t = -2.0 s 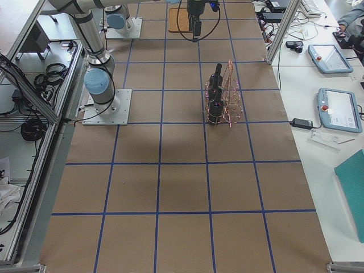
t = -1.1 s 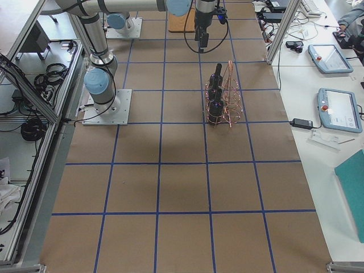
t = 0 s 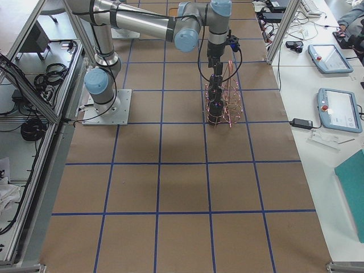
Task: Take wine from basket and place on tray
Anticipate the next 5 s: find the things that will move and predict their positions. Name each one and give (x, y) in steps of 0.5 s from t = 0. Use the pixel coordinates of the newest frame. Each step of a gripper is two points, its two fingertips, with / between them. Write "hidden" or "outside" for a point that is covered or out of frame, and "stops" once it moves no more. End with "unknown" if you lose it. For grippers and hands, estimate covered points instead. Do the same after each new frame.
dark wine bottle: (215, 96) (215, 96) (215, 96) (215, 96) (215, 93) (214, 83) (212, 72) (198, 51) (186, 34) (185, 34) (186, 37)
robot's right gripper: (211, 68)/(216, 79) (211, 73)/(216, 84) (214, 75)/(219, 85) (215, 78)/(219, 87) (216, 81)/(218, 85) (217, 75)/(219, 79) (214, 50)/(216, 54) (197, 28)/(198, 32) (187, 16)/(187, 19) (186, 18)/(186, 22) (186, 23)/(186, 26)

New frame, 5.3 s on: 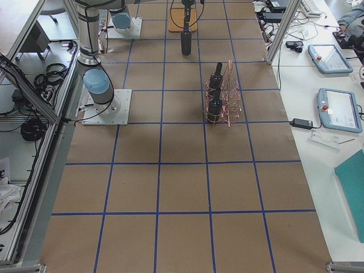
robot's left gripper: outside outside outside outside outside outside/(186, 6) (188, 11)/(187, 19) (189, 20)/(187, 28) (188, 24)/(186, 31) (186, 26)/(185, 32) (186, 29)/(185, 31)
robot's right gripper: (187, 24)/(187, 27) (187, 27)/(187, 30) (190, 23)/(190, 29) (194, 14)/(195, 23) (199, 17)/(202, 27) (203, 25)/(208, 35) (204, 29)/(208, 40) (202, 33)/(206, 43) (201, 34)/(205, 44) (199, 37)/(203, 47) (199, 39)/(203, 49)

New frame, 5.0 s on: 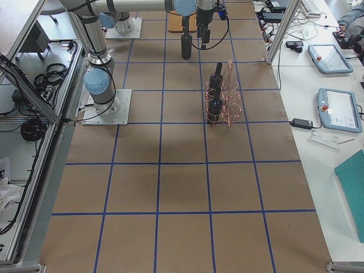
dark wine bottle: (187, 43) (187, 40) (191, 24) (193, 10) (188, 8) (184, 6) (183, 7) (182, 9) stops
robot's left gripper: (186, 29)/(185, 31) (186, 26)/(185, 29) (191, 9)/(190, 12) outside outside outside outside outside outside outside outside

